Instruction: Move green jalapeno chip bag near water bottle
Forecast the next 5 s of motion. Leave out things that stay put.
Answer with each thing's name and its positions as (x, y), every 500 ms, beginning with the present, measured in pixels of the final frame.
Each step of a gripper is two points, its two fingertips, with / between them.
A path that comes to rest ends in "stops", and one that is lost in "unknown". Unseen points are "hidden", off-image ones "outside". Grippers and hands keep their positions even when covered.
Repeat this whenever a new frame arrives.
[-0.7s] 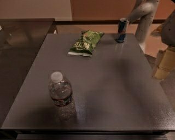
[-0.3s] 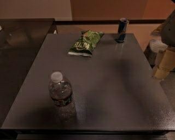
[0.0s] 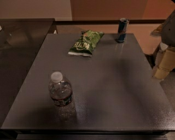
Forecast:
robot gripper: (156, 79)/(152, 34) (135, 75)/(141, 35) (119, 70)/(131, 35) (106, 64)/(121, 35) (96, 60)/(112, 34) (87, 58)/(103, 33) (80, 57)/(96, 34) (75, 58)/(91, 36) (76, 59)/(91, 41) (81, 57)/(90, 47) (84, 54)/(89, 48)

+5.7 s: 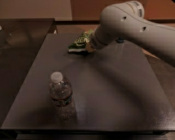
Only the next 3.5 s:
green jalapeno chip bag: (85, 41) (81, 44) (80, 50) (79, 57) (77, 62) (75, 67) (76, 71) (77, 75)
robot gripper: (87, 49)/(89, 45) (84, 51)/(86, 48) (85, 57)/(87, 54) (87, 64)/(88, 61) (87, 70)/(88, 65) (87, 76)/(88, 66) (87, 84)/(86, 61) (88, 92)/(84, 56)

